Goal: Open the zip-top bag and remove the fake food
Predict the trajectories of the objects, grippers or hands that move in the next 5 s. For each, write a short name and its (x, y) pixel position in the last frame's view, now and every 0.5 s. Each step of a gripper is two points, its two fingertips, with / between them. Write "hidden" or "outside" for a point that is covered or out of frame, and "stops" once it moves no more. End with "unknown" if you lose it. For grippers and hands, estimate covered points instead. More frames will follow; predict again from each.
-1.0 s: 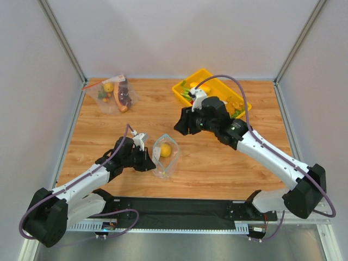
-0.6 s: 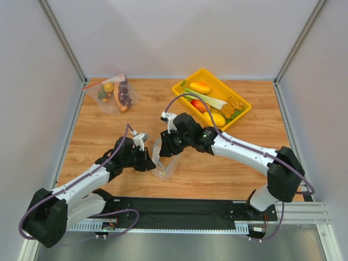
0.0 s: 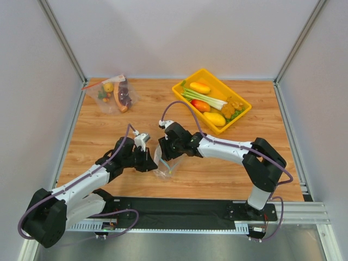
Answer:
clear zip-top bag with blue seal: (168, 158) (169, 158) (169, 158) (169, 157) (170, 156) (171, 155) (172, 154) (174, 153) (176, 154) (173, 158) (175, 156)
round yellow fake lemon: hidden hidden hidden hidden hidden (171, 150) (172, 148) (173, 147) (174, 148) (178, 153) (203, 128)
robot's left gripper: (157, 167)/(157, 167) (151, 159)/(159, 162) (142, 151)/(152, 151) (152, 144)/(160, 143) (160, 145)/(162, 144) (163, 149)/(163, 149) (164, 151)/(164, 151) (164, 152)/(164, 152) (162, 150)/(162, 150) (159, 150)/(159, 150) (156, 148)/(156, 148)
robot's right gripper: (163, 157)/(170, 154) (163, 156)/(172, 152) (165, 158)/(173, 155) (164, 159)/(172, 156) (165, 159)/(173, 156) (163, 152)/(175, 148) (163, 153)/(175, 148) (167, 151)/(175, 147) (172, 154)/(180, 149) (174, 165)/(182, 159) (195, 141)/(205, 136)

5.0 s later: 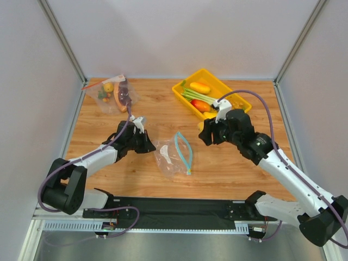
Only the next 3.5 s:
clear zip-top bag with blue seal: (175, 156) (172, 156) (171, 156) (171, 157) (170, 156) (168, 152) stops
round yellow fake lemon: (203, 128) hidden hidden (218, 92) stops
robot's left gripper: (155, 148)/(155, 148) (154, 147)/(154, 147) (153, 148)/(153, 148) (153, 149)/(153, 149) (151, 149)/(151, 149) (150, 144)/(151, 144) (137, 139)/(152, 138) (118, 124)/(137, 126)
robot's right gripper: (200, 135)/(210, 131) (213, 107)/(223, 108) (214, 92)/(223, 94) (212, 96)/(227, 98) (217, 96)/(233, 99) (226, 124)/(243, 128) (231, 131)/(249, 135) (237, 129)/(256, 133)

